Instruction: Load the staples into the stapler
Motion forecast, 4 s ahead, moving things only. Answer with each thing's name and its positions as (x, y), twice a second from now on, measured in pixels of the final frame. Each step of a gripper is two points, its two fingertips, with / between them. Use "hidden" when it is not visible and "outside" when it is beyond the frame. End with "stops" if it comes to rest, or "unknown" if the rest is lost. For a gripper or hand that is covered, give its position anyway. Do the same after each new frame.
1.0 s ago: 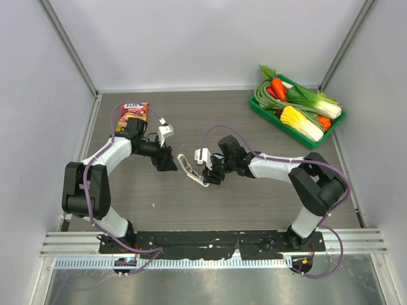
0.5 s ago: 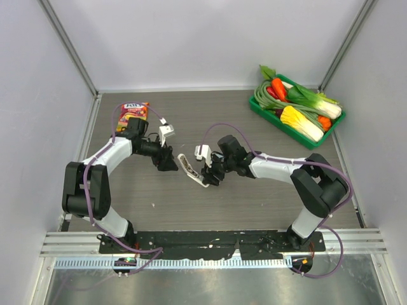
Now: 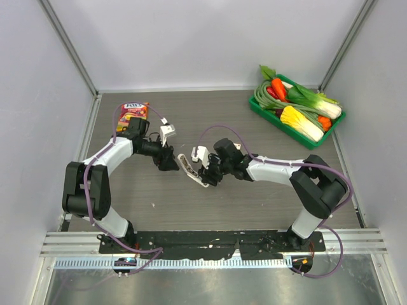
white stapler: (192, 171) (193, 172) (195, 172) (198, 173) (201, 173) stops
robot's left gripper: (175, 158)/(179, 168) (176, 158)/(180, 167) (181, 159)/(182, 163) (191, 159)/(191, 164) (195, 163)/(195, 176) (193, 163)/(193, 175) (181, 153)/(188, 167) (131, 130)/(151, 137) (103, 123)/(129, 126)
robot's right gripper: (202, 181)/(205, 171) (204, 181)/(205, 175) (205, 180)/(205, 176) (205, 180)/(205, 176) (208, 178)/(209, 172) (215, 178)/(215, 167) (231, 163)/(237, 146) (250, 148)/(268, 134) (291, 117)/(319, 117)

